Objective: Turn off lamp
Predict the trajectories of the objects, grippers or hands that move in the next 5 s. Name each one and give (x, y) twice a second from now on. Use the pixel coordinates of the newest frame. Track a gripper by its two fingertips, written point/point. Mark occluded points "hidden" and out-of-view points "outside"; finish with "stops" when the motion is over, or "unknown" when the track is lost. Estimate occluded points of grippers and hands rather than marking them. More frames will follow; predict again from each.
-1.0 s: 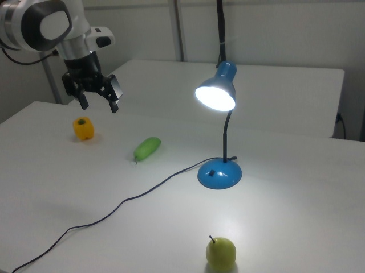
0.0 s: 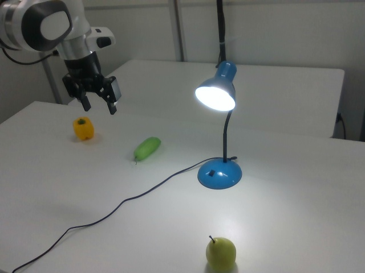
gripper: (122, 114)/(98, 111) (107, 114)/(106, 114) (107, 117)/(107, 117) (119, 136)/(119, 136) (154, 150)/(154, 150) (183, 155)/(183, 155) (203, 160)/(203, 160) (207, 166)/(207, 166) (212, 171)/(212, 171) (218, 174)/(217, 174) (220, 175)/(220, 175)

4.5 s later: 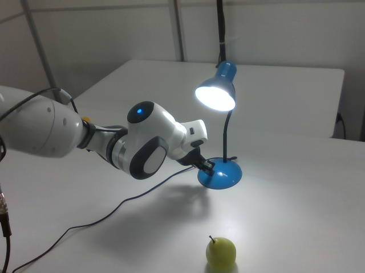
gripper: (218, 174)/(218, 174) (220, 175)/(220, 175) (220, 176)/(220, 176) (220, 176)/(220, 176) (220, 177)/(220, 177) (220, 178)/(220, 178) (211, 185)/(211, 185) (182, 185)/(172, 181) (166, 165)/(143, 153) (143, 133)/(123, 121) (112, 121)/(91, 112)

